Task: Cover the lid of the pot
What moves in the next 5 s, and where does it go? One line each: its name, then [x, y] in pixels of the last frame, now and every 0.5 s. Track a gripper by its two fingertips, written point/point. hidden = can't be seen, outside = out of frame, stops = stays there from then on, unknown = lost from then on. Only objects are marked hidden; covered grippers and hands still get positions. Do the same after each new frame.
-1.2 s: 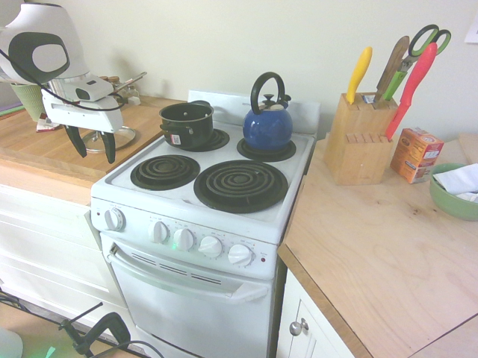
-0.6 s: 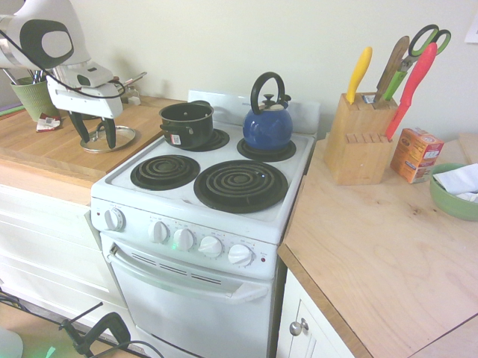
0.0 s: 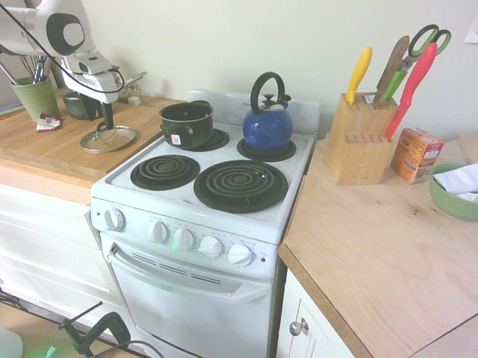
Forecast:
glass pot lid: [108, 138] [108, 138] [108, 138] [108, 138] [110, 138] [116, 128] [134, 99] [151, 92] [168, 92] [181, 95] [187, 102]
gripper: [107, 125]/[91, 118] [117, 131]/[103, 124] [116, 132]/[105, 126] [112, 130]/[106, 127] [112, 128]/[112, 128] [111, 121]/[111, 121] [123, 85]/[123, 85] [164, 84]/[164, 84] [177, 83]/[177, 83] [182, 87]/[182, 87] [189, 94]/[189, 94]

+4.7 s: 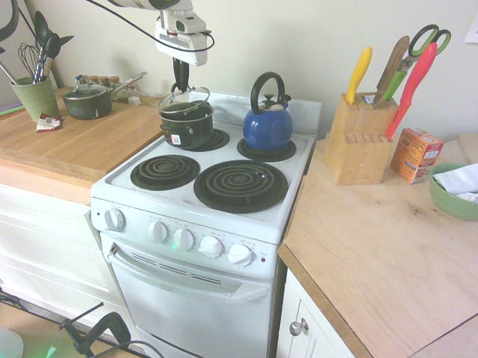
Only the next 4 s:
glass pot lid: [184, 99] [188, 104] [187, 101] [188, 106] [186, 107] [182, 100] [179, 108] [181, 107] [182, 107]
gripper: [184, 90]/[184, 90] [190, 96]/[190, 96] [188, 94]/[188, 94] [187, 97]/[187, 97] [187, 99]/[187, 99] [183, 90]/[183, 90] [182, 98]/[182, 98] [184, 90]/[184, 90] [185, 96]/[185, 96]

